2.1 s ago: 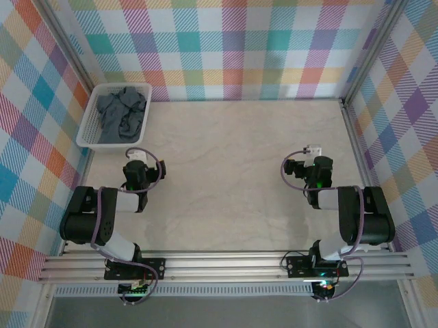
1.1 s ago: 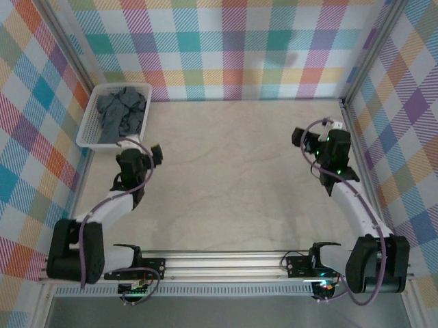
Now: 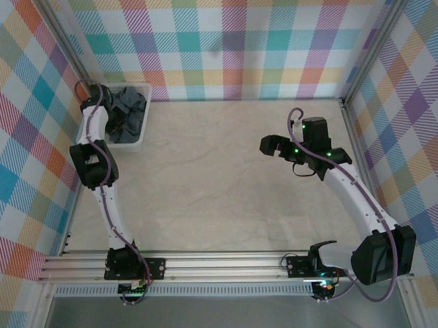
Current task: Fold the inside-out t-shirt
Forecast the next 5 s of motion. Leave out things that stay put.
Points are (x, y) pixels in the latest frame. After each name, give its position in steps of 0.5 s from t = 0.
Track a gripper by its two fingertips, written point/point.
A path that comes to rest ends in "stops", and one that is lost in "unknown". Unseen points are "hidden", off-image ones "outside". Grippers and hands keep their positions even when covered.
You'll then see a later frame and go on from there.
grey t-shirt: (121, 115) (123, 100) (195, 135) (209, 161) (215, 172) (216, 167) (221, 165) (227, 173) (233, 182) (236, 187) (235, 183)
robot's left gripper: (120, 126)/(120, 126) (114, 57)/(114, 56) (171, 79)/(171, 79) (174, 150)/(187, 145) (200, 132)/(217, 136) (208, 151)/(209, 151) (177, 105)/(178, 105) (163, 88)/(163, 88) (178, 135)/(186, 134) (173, 153)/(187, 150) (187, 162)/(187, 162)
robot's right gripper: (262, 145)/(282, 150) (264, 141)/(284, 147) (265, 141)/(286, 146) (254, 155)/(275, 158) (245, 185)/(261, 189) (251, 183)/(251, 183) (278, 136)/(278, 136) (306, 100)/(306, 100) (265, 140)/(278, 137) (275, 157)/(294, 159) (277, 165)/(277, 165)

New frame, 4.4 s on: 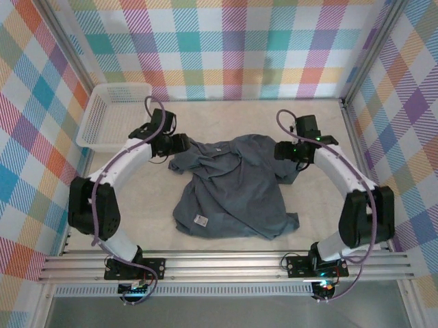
grey t-shirt: (236, 187) (235, 184) (234, 176) (227, 117) (239, 144) (227, 159) stops
robot's left gripper: (171, 149)/(185, 145) (187, 163)/(187, 163) (173, 118)/(173, 118) (107, 75)/(107, 75) (133, 54)/(133, 54) (159, 76)/(172, 71) (207, 133)/(224, 157) (217, 174)/(225, 200) (217, 177)/(226, 202) (252, 185)/(261, 206) (215, 166)/(223, 174)
robot's right gripper: (278, 154)/(297, 155) (276, 166)/(277, 167) (292, 131)/(292, 131) (364, 92)/(364, 92) (353, 53)/(353, 53) (310, 51)/(331, 58) (298, 142)/(313, 151) (284, 200)/(296, 213) (283, 201)/(283, 201) (277, 179)/(277, 179) (284, 176)/(284, 176)

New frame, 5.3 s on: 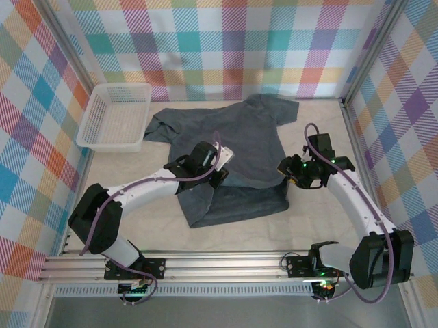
grey t-shirt: (228, 157) (233, 155) (236, 150) (235, 148) (234, 146) (241, 143) (243, 138) (245, 141) (235, 156) (236, 164) (238, 163)
robot's left gripper: (225, 171)/(225, 172) (234, 153)/(234, 153) (244, 134)/(244, 134) (252, 124)/(253, 124) (269, 103)/(269, 103) (290, 108)/(291, 108) (283, 115)/(284, 115) (267, 102)/(267, 102) (203, 110)/(204, 110) (177, 150)/(187, 148) (229, 140)/(246, 146)
robot's right gripper: (279, 170)/(287, 177) (237, 184)/(237, 184) (237, 154)/(237, 154) (234, 137)/(234, 137) (230, 149)/(230, 149) (223, 156)/(234, 155) (219, 154)/(240, 153) (235, 169)/(237, 168) (232, 148)/(233, 148) (250, 121)/(250, 121) (241, 122)/(241, 122)

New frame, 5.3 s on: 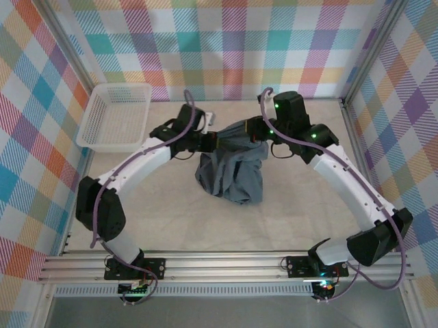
grey t-shirt: (233, 163) (222, 175) (217, 179) (216, 175) (216, 171) (219, 180) (214, 184) stops
robot's left gripper: (214, 143)/(214, 143) (174, 156)/(188, 156) (207, 162)/(226, 166) (214, 151)/(214, 151) (208, 141)/(208, 141) (198, 203)/(210, 209) (192, 175)/(207, 174) (203, 155)/(203, 155) (209, 138)/(209, 138) (212, 137)/(212, 137) (194, 139)/(199, 138)
robot's right gripper: (248, 124)/(249, 124) (221, 177)/(227, 176) (236, 160)/(252, 161) (254, 178)/(254, 178) (248, 182)/(259, 182) (232, 162)/(248, 163) (224, 173)/(233, 173) (236, 161)/(236, 161) (241, 166)/(253, 166) (212, 173)/(224, 166) (212, 167)/(212, 167)

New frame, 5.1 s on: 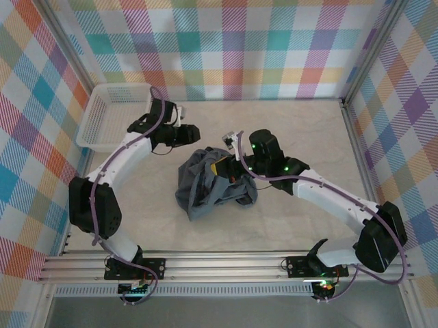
grey t-shirt: (214, 182) (214, 183) (215, 180) (215, 177) (216, 176) (217, 176) (217, 175) (217, 172) (217, 172) (217, 175) (216, 177)
robot's left gripper: (187, 139)/(197, 136) (196, 178)/(208, 177) (203, 155)/(204, 154) (211, 147)/(211, 147) (209, 137)/(209, 137) (186, 149)/(196, 148) (206, 161)/(216, 161) (211, 139)/(211, 139) (213, 145)/(213, 144) (209, 148)/(209, 148) (191, 152)/(199, 153)
robot's right gripper: (212, 167)/(212, 167) (215, 168)/(215, 167) (232, 173)/(232, 173) (230, 168)/(245, 158) (216, 158)/(216, 158) (222, 154)/(222, 154) (220, 151)/(221, 151) (237, 158)/(242, 157) (229, 156)/(238, 157) (225, 153)/(225, 153) (227, 155)/(227, 155)

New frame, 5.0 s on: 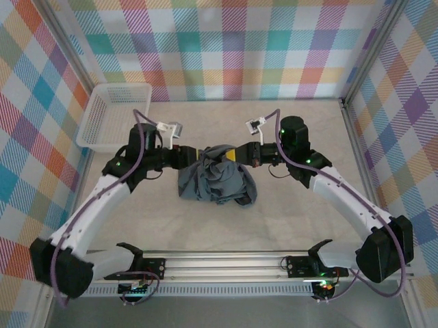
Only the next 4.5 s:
robot's left gripper: (191, 152)/(198, 154) (206, 167)/(218, 171) (196, 145)/(196, 146) (207, 174)/(207, 174) (206, 174)/(207, 174) (185, 186)/(195, 189) (206, 163)/(218, 169) (224, 154)/(224, 154) (227, 160)/(227, 160) (223, 160)/(224, 160)
robot's right gripper: (227, 155)/(227, 155) (228, 156)/(228, 156) (243, 181)/(246, 181) (233, 173)/(240, 165) (220, 180)/(223, 176) (226, 163)/(226, 163) (223, 162)/(223, 162) (237, 161)/(238, 161) (252, 163)/(258, 162) (233, 170)/(233, 170)

